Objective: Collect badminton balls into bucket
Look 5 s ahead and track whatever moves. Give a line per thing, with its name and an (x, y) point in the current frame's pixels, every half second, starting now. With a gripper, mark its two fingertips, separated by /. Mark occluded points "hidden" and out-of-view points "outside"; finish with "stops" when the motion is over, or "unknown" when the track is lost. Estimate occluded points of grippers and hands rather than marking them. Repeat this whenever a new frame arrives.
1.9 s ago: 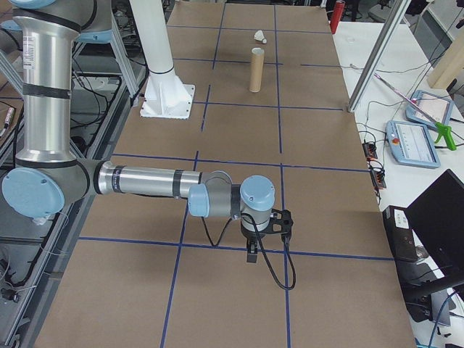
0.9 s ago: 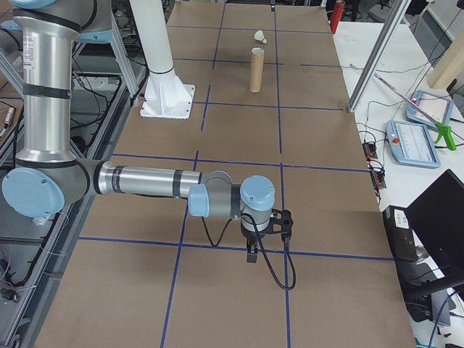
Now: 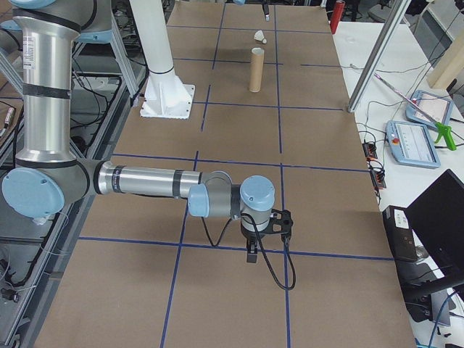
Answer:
white shuttlecock: (260, 36) (260, 36) (260, 36) (260, 36) (260, 36) (260, 36) (261, 34) (262, 31) (264, 27) (265, 17) (264, 18)
right black gripper: (267, 20)/(268, 18) (262, 21)/(265, 19) (258, 27)/(263, 26) (258, 33)/(262, 31) (259, 35)/(262, 33) (261, 37)/(262, 34) (262, 34)/(263, 32) (263, 30)/(264, 29) (264, 27)/(265, 25) (265, 17)/(266, 15) (262, 18)/(264, 16)

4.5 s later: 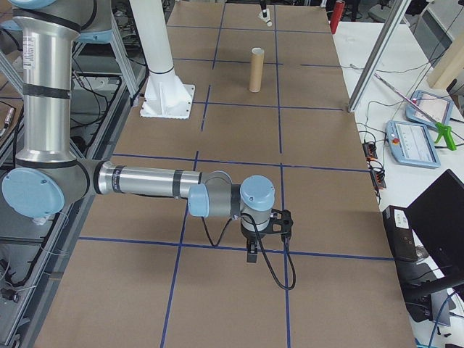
white shuttlecock: (265, 17) (264, 18) (262, 19) (261, 21) (266, 24) (268, 28) (264, 35) (260, 42) (258, 52) stops
right black gripper: (265, 17)/(266, 15) (262, 18)/(264, 16) (260, 19)/(262, 18) (258, 21)/(260, 19) (262, 25)/(264, 23) (263, 30)/(265, 28) (260, 36)/(261, 34) (256, 42)/(257, 40) (254, 45)/(255, 41) (260, 39)/(261, 35) (266, 33)/(268, 30)

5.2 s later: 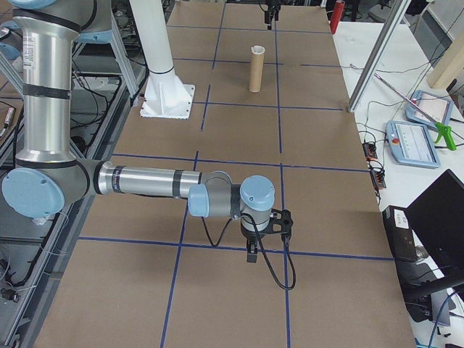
right black gripper: (269, 30)/(270, 27) (276, 18)/(277, 16) (281, 9)/(282, 7) outside outside outside outside outside outside outside outside

